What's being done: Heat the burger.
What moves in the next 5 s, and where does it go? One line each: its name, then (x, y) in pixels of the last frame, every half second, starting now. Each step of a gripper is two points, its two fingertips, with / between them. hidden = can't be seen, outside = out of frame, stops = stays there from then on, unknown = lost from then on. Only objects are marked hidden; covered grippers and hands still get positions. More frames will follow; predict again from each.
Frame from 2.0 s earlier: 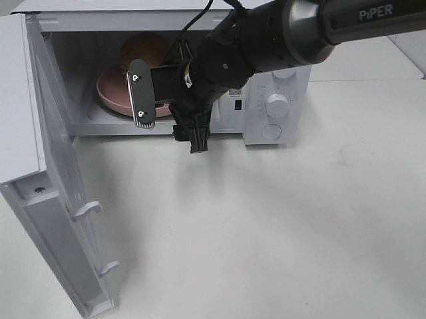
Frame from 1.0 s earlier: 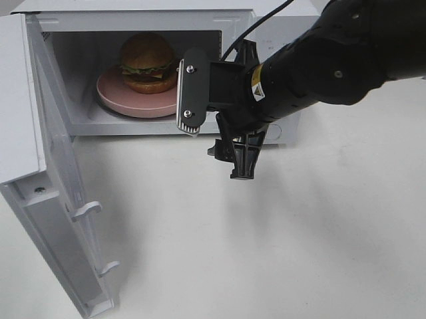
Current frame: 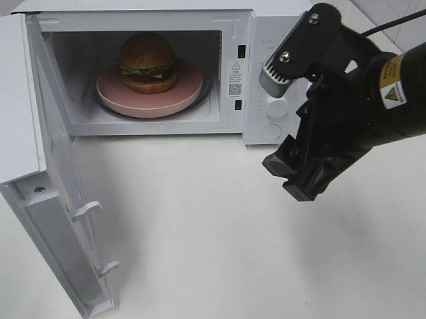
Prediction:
right gripper: (266, 163)/(301, 110) (345, 202)/(385, 147) outside outside outside outside outside outside outside outside outside

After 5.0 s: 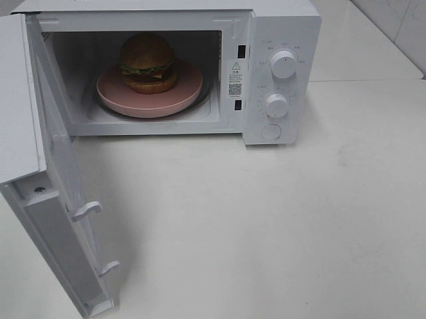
white microwave door: (51, 163) (51, 163) (51, 163) (51, 163) (51, 163) (55, 162) (61, 160) (78, 148) (110, 121) (135, 98) (136, 85)
left gripper: outside outside outside outside outside outside outside (54, 141)/(57, 144) (98, 118)/(102, 120) (139, 95)/(143, 96) (168, 73)/(172, 74)

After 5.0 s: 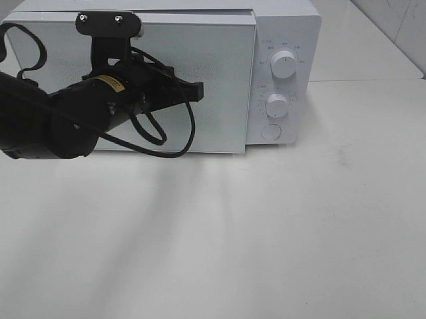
left gripper: (168, 73)/(172, 74) (185, 73)/(189, 74) (192, 70)/(196, 72) (206, 97)/(210, 99) (219, 168)/(223, 169) (175, 208)/(179, 209) (99, 198)/(103, 198) (24, 165)/(28, 163) outside outside outside

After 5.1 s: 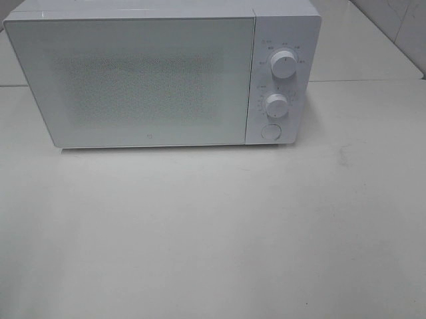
right gripper: outside outside outside outside outside outside outside outside (397, 63)/(425, 56) (361, 89)/(419, 79) (326, 106)/(385, 99)

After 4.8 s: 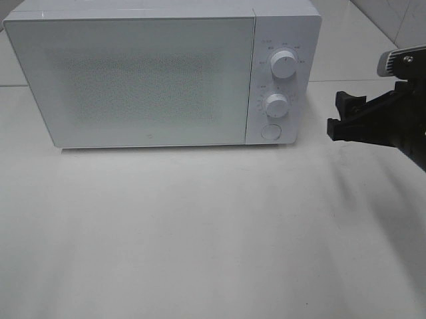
right gripper: (339, 99)/(398, 91) (300, 118)/(360, 114) (272, 117)/(328, 116) (265, 112)/(318, 111) (259, 107)/(309, 106) (254, 103)/(301, 103) (258, 104)/(296, 104) (262, 105)/(291, 105) (264, 105)/(288, 107) (266, 102)/(287, 110) (272, 96)/(281, 115)

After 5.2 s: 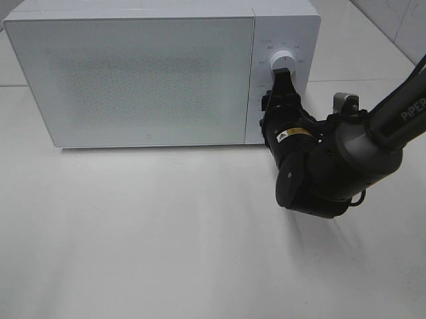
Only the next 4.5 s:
right gripper: (275, 94)/(278, 118) (280, 94)/(273, 117) (280, 94)/(273, 117) (280, 93)/(273, 118) (273, 85)/(274, 129) (234, 91)/(255, 139) (210, 109)/(253, 135) (222, 138)/(270, 146) (283, 181)/(324, 185) (347, 185)/(406, 192)

